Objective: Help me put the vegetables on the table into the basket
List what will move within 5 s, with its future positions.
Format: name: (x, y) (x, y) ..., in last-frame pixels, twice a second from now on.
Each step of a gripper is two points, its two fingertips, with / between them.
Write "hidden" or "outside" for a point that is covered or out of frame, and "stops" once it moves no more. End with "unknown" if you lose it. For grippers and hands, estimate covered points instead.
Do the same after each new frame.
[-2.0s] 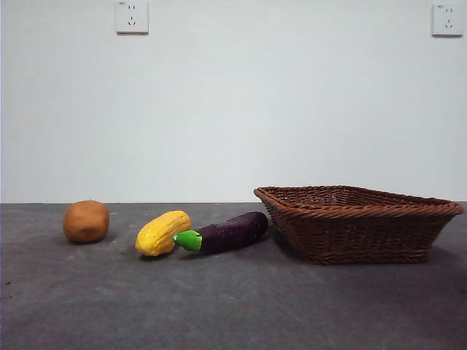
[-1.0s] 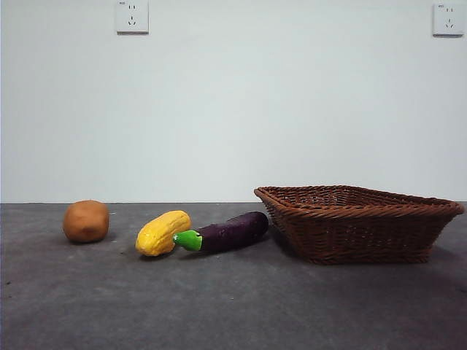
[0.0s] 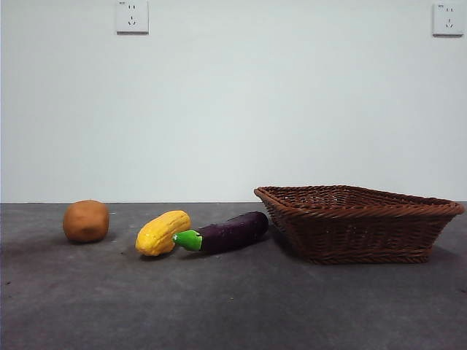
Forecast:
brown wicker basket: (358, 224) (358, 224) (358, 224) (367, 204) (390, 152) (399, 90) (401, 83) (370, 70) (354, 65) (368, 77) (387, 89)
yellow corn cob: (163, 233) (163, 233) (163, 233) (163, 233) (163, 233) (160, 233) (181, 168) (241, 56) hidden (330, 98) (340, 99)
left gripper: outside (21, 117)/(27, 121) (35, 138)/(40, 141) (68, 161)/(87, 161) (133, 201)/(189, 191) (148, 224)/(179, 224) (169, 157)/(196, 162) (223, 51)/(253, 49) (224, 29)/(268, 16) (137, 82)/(191, 72) (52, 172)/(110, 173)
right gripper: outside (404, 119)/(442, 139) (375, 186)/(420, 196) (393, 189)/(415, 187) (428, 128)/(437, 125) (458, 55)/(465, 53) (455, 51)/(463, 49) (414, 44)/(422, 43) (393, 43)/(403, 41) (408, 50)/(417, 48) (432, 58)/(440, 55)

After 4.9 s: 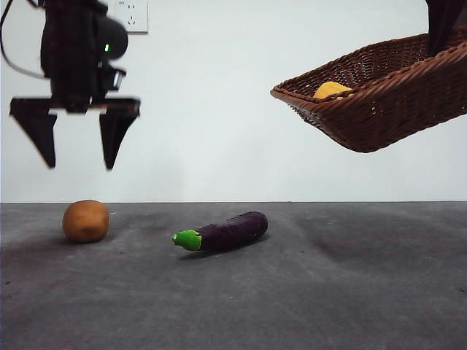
brown wicker basket: (387, 89) (386, 89) (385, 89) (385, 89) (375, 83) (348, 69) (370, 85) (419, 117) (425, 121) (425, 122) (405, 112)
yellow corn cob: (340, 99) (340, 99) (340, 99) (339, 99) (333, 100) hidden (328, 103) (386, 130) (393, 133) stops
brown potato: (86, 221) (81, 221) (80, 222) (119, 183) (246, 31) (274, 46) (302, 85) (366, 118) (374, 121) stops
purple eggplant: (222, 233) (222, 233) (222, 233) (222, 233) (222, 233) (222, 233) (222, 233) (222, 233) (222, 233) (221, 230) (230, 176)
left gripper: (52, 168)/(109, 169) (57, 201)/(114, 201) (64, 219)/(112, 221) (102, 177)/(143, 181) (227, 37)/(269, 14) (254, 51)/(301, 32) (184, 37)/(235, 9) (179, 155)/(229, 143) (200, 225)/(249, 223) (204, 235)/(234, 241) (218, 180)/(241, 183)
right gripper: (432, 58)/(440, 55) (431, 59)/(440, 57) (431, 61)/(439, 58) (431, 60)/(439, 57) (419, 52)/(427, 50) (386, 46)/(396, 44) (414, 53)/(422, 51) (462, 85)/(463, 83) (466, 90)/(466, 88) (466, 90)/(466, 88) (448, 82)/(450, 80)

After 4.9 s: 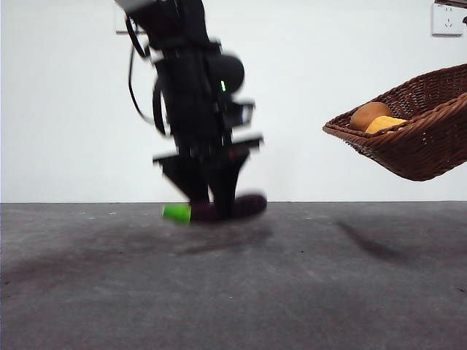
brown wicker basket: (423, 120) (361, 90) (326, 79) (344, 142) (359, 221) stops
yellow corn cob: (391, 132) hidden hidden hidden (309, 215) stops
brown potato: (371, 120) hidden hidden (281, 133) (299, 202) stops
purple eggplant: (216, 209) (265, 93) (296, 19) hidden (332, 210) stops
left gripper: (204, 212)/(225, 218) (253, 100)/(282, 95) (273, 44)/(317, 14) (255, 68)/(317, 8) outside outside outside outside outside outside outside
right gripper: (466, 89)/(466, 87) (402, 64)/(408, 63) (364, 55)/(373, 54) (378, 120)/(387, 119) (386, 206)/(406, 206) (385, 102)/(412, 108) outside outside outside outside outside

